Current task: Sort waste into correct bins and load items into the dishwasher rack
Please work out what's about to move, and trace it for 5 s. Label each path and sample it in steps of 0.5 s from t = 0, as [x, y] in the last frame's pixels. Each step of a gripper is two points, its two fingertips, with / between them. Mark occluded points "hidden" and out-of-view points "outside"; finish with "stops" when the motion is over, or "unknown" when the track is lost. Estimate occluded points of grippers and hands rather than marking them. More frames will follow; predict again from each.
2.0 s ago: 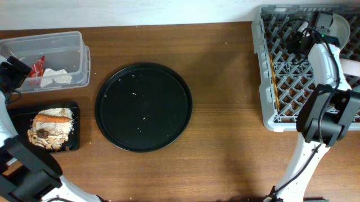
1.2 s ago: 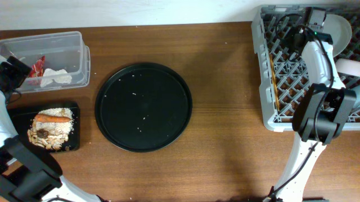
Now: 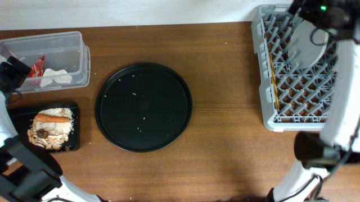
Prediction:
robot's left gripper: [9, 92]/[26, 69] [9, 92]/[26, 69] [9, 93]/[26, 69] [9, 93]/[26, 69] [9, 93]/[26, 69] [9, 93]/[26, 69] [9, 93]/[26, 69] [9, 93]/[26, 69] [9, 93]/[26, 69] [1, 97]/[19, 73] outside/[14, 82]
robot's right gripper: [295, 6]/[325, 20] [283, 59]/[319, 71] [260, 112]/[294, 122] [248, 117]/[280, 124] [252, 103]/[283, 103] [243, 127]/[273, 115] [245, 123]/[273, 116] [252, 122]/[281, 120] stops

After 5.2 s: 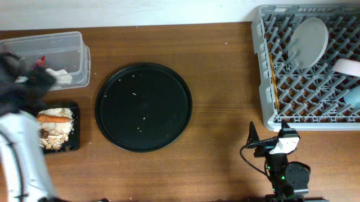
robot's left gripper: [25, 98]/[49, 75] [84, 106]/[114, 99] [82, 116]/[114, 112] [94, 121]/[125, 122] [93, 129]/[123, 128] stops

